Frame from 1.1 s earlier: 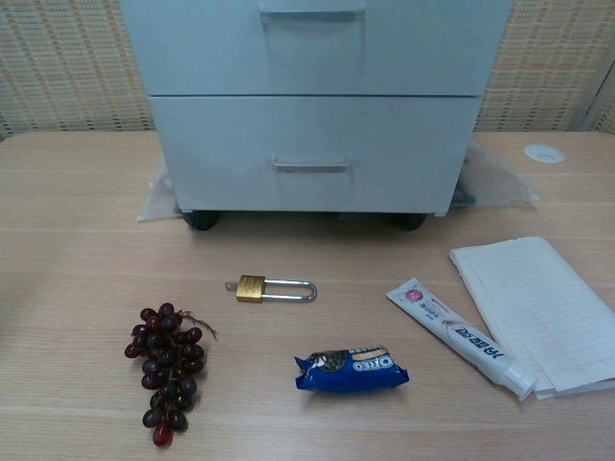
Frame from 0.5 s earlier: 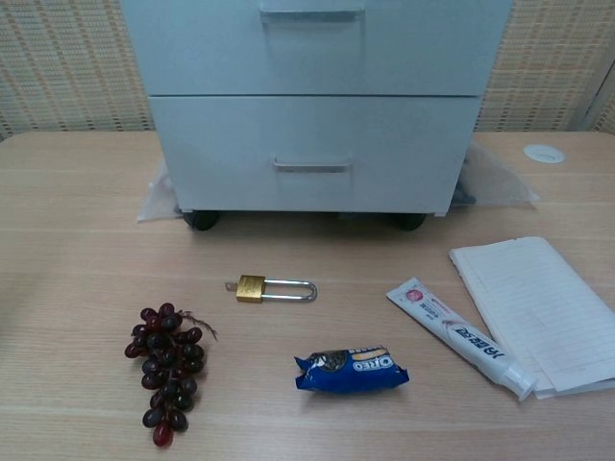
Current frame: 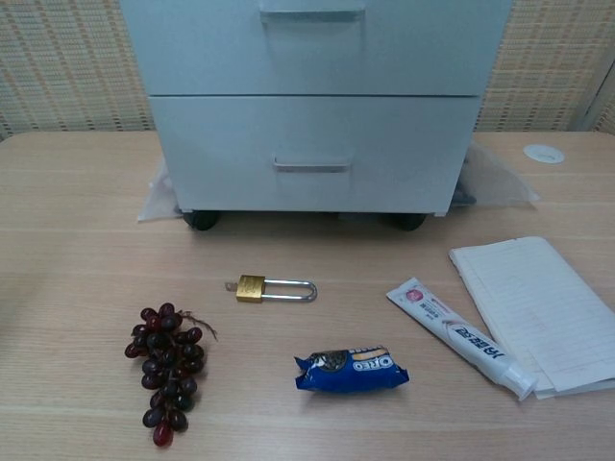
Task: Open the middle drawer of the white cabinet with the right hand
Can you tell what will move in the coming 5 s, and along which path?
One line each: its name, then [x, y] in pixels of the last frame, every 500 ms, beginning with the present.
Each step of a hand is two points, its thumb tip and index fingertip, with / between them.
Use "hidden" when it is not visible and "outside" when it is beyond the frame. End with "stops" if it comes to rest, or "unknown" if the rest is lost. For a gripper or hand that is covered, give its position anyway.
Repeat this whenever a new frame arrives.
white drawer with metal handle: [315, 42] [315, 42] [315, 42] [315, 42] [315, 43] [315, 43] [315, 46] [315, 51] [314, 57] [313, 63] [313, 70]
black five-fingered robot hand: outside [504, 32]/[457, 5] [451, 49]/[397, 11] [424, 30]/[376, 6] [396, 31]/[349, 4] [376, 46]/[338, 12] [382, 58]/[341, 17] [391, 69]/[344, 27] [391, 77]/[339, 35] [388, 82]/[325, 43] [393, 76]/[312, 46]

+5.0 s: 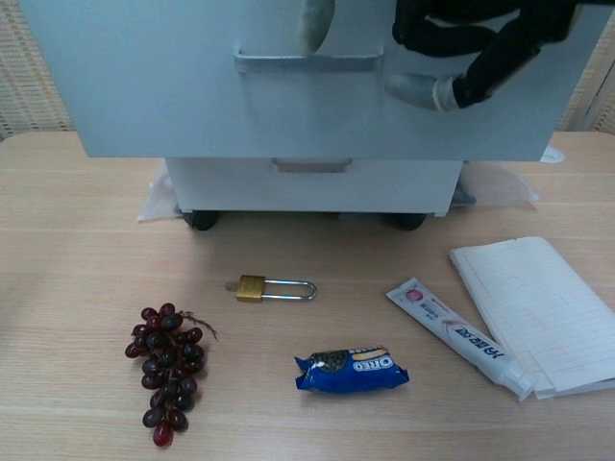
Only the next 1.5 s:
black five-fingered robot hand: [388, 85]/[307, 51] [437, 0]/[356, 0] outside outside

